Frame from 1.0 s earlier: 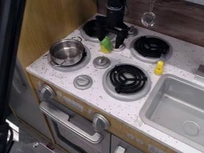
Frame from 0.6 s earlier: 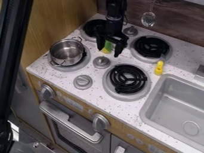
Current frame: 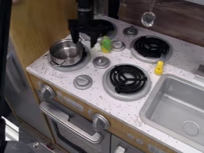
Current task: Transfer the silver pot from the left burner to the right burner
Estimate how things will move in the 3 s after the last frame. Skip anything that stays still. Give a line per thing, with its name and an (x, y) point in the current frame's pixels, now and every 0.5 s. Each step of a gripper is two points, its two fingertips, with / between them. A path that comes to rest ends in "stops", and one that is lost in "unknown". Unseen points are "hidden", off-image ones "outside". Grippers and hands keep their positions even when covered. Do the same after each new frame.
silver pot: (67, 53) (67, 53) (73, 54) (90, 57) (111, 70) (129, 78) (130, 79)
black robot gripper: (75, 43)/(92, 48) (71, 55)/(85, 58) (81, 58)/(91, 61) (102, 64)/(107, 65) (125, 82)/(128, 83) (143, 90)/(146, 92) (144, 91)/(147, 93)

